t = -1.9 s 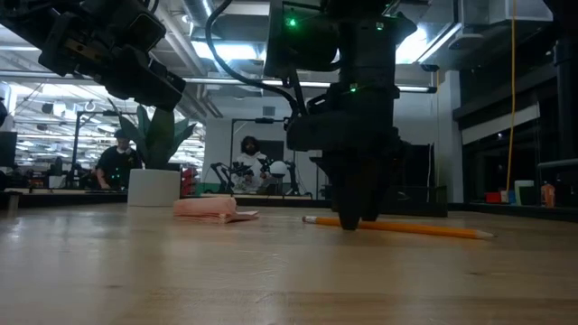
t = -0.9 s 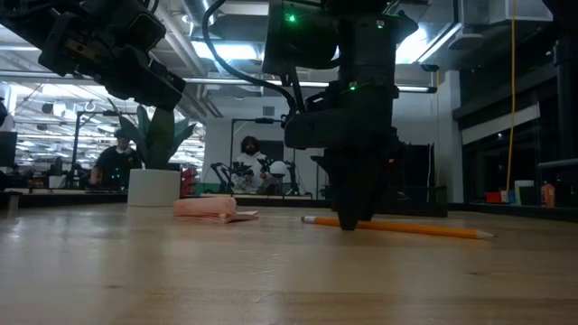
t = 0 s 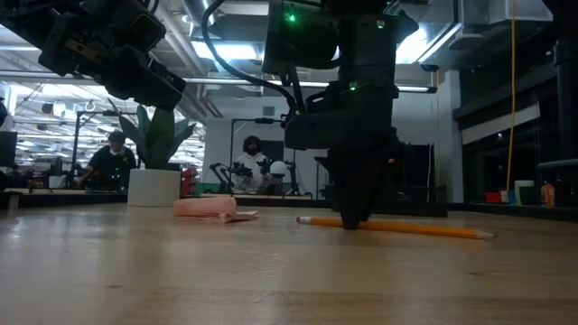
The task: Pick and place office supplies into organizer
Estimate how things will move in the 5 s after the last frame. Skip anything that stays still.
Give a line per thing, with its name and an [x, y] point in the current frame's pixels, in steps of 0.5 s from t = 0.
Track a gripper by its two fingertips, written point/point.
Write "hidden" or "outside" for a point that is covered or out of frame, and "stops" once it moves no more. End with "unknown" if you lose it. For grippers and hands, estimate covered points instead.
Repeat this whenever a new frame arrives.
orange pencil: [396, 227] [395, 227] [395, 227] [393, 226] [385, 214] [368, 173] [347, 108] [349, 112] [353, 112] [358, 111] [357, 124]
robot's right gripper: [357, 249]/[363, 245] [359, 248]/[362, 246] [359, 248]/[362, 246] [358, 243]/[361, 241] [351, 222]/[354, 221] [335, 171]/[338, 171] [325, 104]/[327, 104] [332, 98]/[334, 99] [344, 96]/[345, 97] [350, 91]/[352, 92] [349, 105]/[351, 105]

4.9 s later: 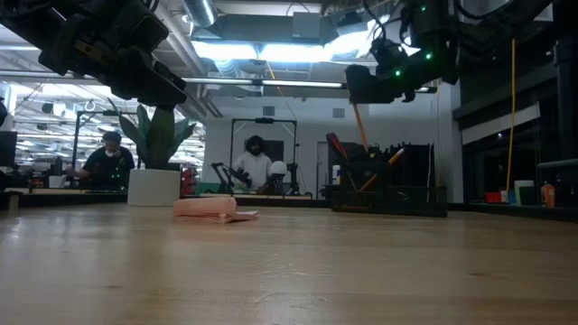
orange pencil: [359, 119] [352, 141] [355, 151] [357, 158] [354, 164] stops
robot's left gripper: [183, 99]/[183, 99] [182, 100]/[182, 100] [182, 100]/[182, 100] [182, 100]/[182, 100] [182, 100]/[182, 100] [213, 78]/[213, 78] [223, 89]/[223, 89] [237, 141]/[237, 141] [233, 155]/[233, 156] [235, 157]/[232, 159] [228, 185]/[219, 189]
robot's right gripper: [350, 100]/[352, 100] [343, 117]/[344, 117] [345, 128]/[347, 128] [351, 136]/[354, 136] [343, 131]/[351, 130] [338, 81]/[345, 82] [326, 86]/[326, 86] [324, 84]/[325, 84] [327, 94]/[327, 95] [328, 99]/[329, 99] [330, 104]/[331, 105]

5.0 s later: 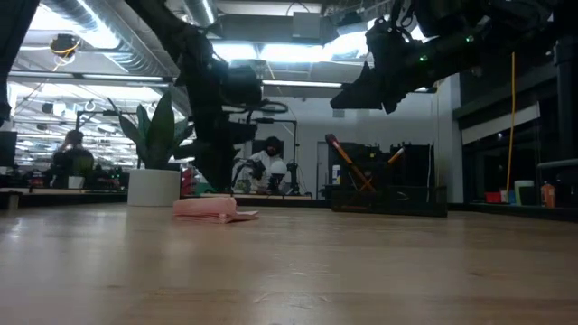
pink eraser: hidden hidden hidden hidden hidden hidden hidden [233, 186] [250, 146] [263, 128] [272, 118]
robot's left gripper: [228, 185]/[219, 189] [224, 196]/[216, 200] [220, 208]/[213, 211] [218, 209]/[214, 211] [217, 210]/[214, 211] [215, 210]/[214, 210] [216, 196]/[216, 196] [224, 190]/[224, 190] [245, 140]/[245, 140] [263, 121]/[263, 121] [270, 112]/[270, 112]
robot's right gripper: [330, 104]/[331, 105] [331, 105]/[331, 106] [331, 105]/[331, 106] [330, 105]/[331, 106] [330, 105]/[331, 106] [330, 105]/[331, 106] [330, 105]/[331, 106] [332, 110]/[333, 110] [330, 105]/[331, 106] [326, 81]/[325, 81] [298, 103]/[299, 99]

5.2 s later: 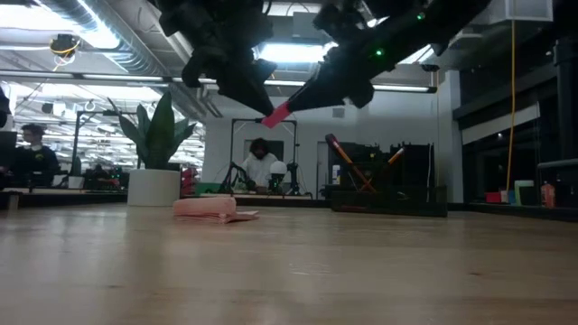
pink eraser: [276, 115] [276, 115] [260, 200] [286, 218] [286, 218] [286, 218] [286, 218] [286, 218] [287, 218] [291, 218] [294, 200]
robot's left gripper: [269, 113]/[269, 113] [269, 112]/[269, 112] [272, 109]/[272, 109] [263, 116]/[263, 116] [259, 111]/[259, 111] [231, 93]/[230, 93] [194, 88]/[194, 88] [182, 96]/[182, 96] stops
robot's right gripper: [288, 110]/[290, 104] [278, 116]/[280, 109] [283, 117]/[284, 115] [283, 117]/[283, 116] [292, 128]/[292, 128] [285, 124]/[288, 126] [247, 155]/[266, 160] [262, 189]/[286, 193] [275, 223]/[299, 221] [284, 226]/[300, 224] [291, 226]/[297, 225]

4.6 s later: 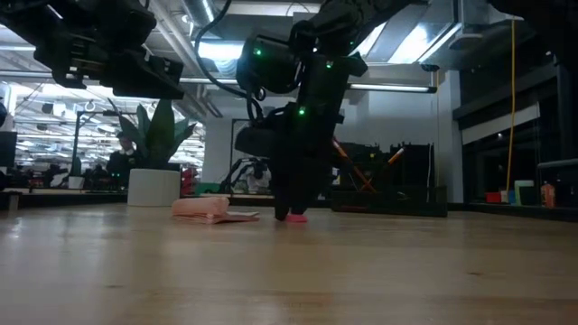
pink eraser: [292, 218] [295, 196] [298, 173] [323, 149] [346, 142] [352, 157] [352, 179] [352, 201] stops
robot's left gripper: [180, 96]/[180, 96] [180, 97]/[180, 97] [179, 98]/[179, 98] [180, 98]/[179, 98] [180, 98]/[179, 98] [180, 98]/[179, 98] [180, 98]/[179, 98] [180, 98]/[179, 98] [180, 98]/[179, 98] [169, 102]/[169, 102] [155, 147]/[154, 147]
robot's right gripper: [285, 226]/[299, 225] [292, 226]/[297, 226] [294, 191]/[298, 192] [313, 137]/[316, 137] [344, 142]/[347, 141] [348, 144]/[350, 143] [352, 165]/[355, 163] [349, 174]/[352, 173] [316, 145]/[318, 144] [297, 115]/[299, 114] [247, 93]/[251, 94]

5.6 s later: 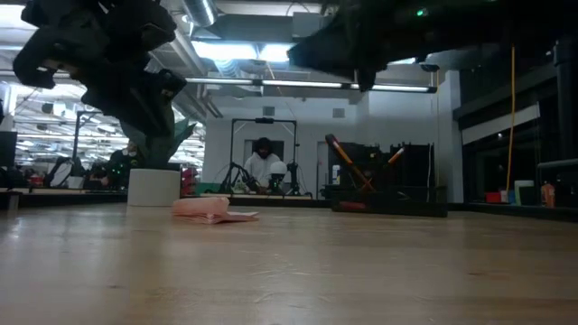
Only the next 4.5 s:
folded pink cloth: [210, 211] [210, 211] [210, 211] [210, 211] [210, 211] [211, 211] [216, 211] [224, 189] [232, 162] [251, 132]
robot's left gripper: [167, 136]/[160, 136] [185, 174]/[166, 182] [195, 191]/[179, 198] [194, 204]/[176, 211] [193, 211]/[175, 218] [191, 212]/[177, 217] [185, 214]/[185, 214] [191, 198]/[191, 198] [207, 149]/[207, 149] [223, 127]/[223, 127]
robot's right gripper: [286, 57]/[288, 61] [289, 51]/[291, 55] [288, 60]/[290, 63] [287, 60]/[290, 63] [287, 60]/[289, 63] [287, 60]/[289, 63] [287, 60]/[289, 63] [287, 60]/[289, 63] [287, 60]/[289, 63] [270, 66]/[272, 69]

